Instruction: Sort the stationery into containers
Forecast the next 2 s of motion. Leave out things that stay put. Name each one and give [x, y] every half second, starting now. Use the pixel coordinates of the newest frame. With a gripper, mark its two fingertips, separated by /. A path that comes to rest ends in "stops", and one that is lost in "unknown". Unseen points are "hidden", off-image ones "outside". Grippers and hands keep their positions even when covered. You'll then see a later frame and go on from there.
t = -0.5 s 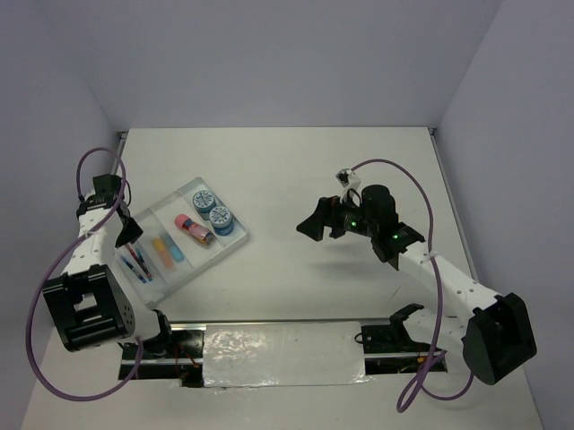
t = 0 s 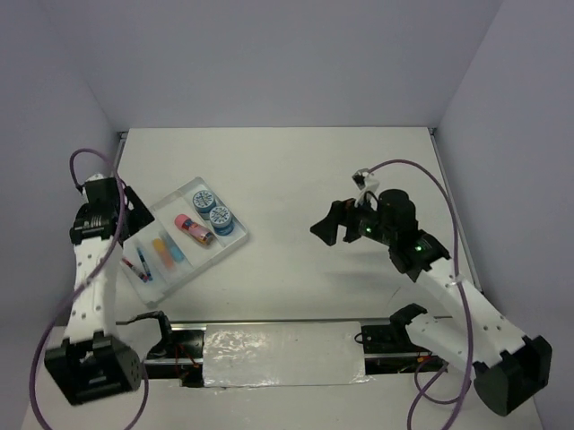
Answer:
robot's left gripper: [116, 239]/[145, 219] [84, 240]/[122, 224] [107, 267]/[143, 254] [110, 265]/[147, 255] [111, 265]/[148, 255]
robot's right gripper: [311, 226]/[334, 218] [421, 233]/[452, 215] [438, 271]/[473, 257] [434, 271]/[470, 260] [426, 271]/[461, 261]

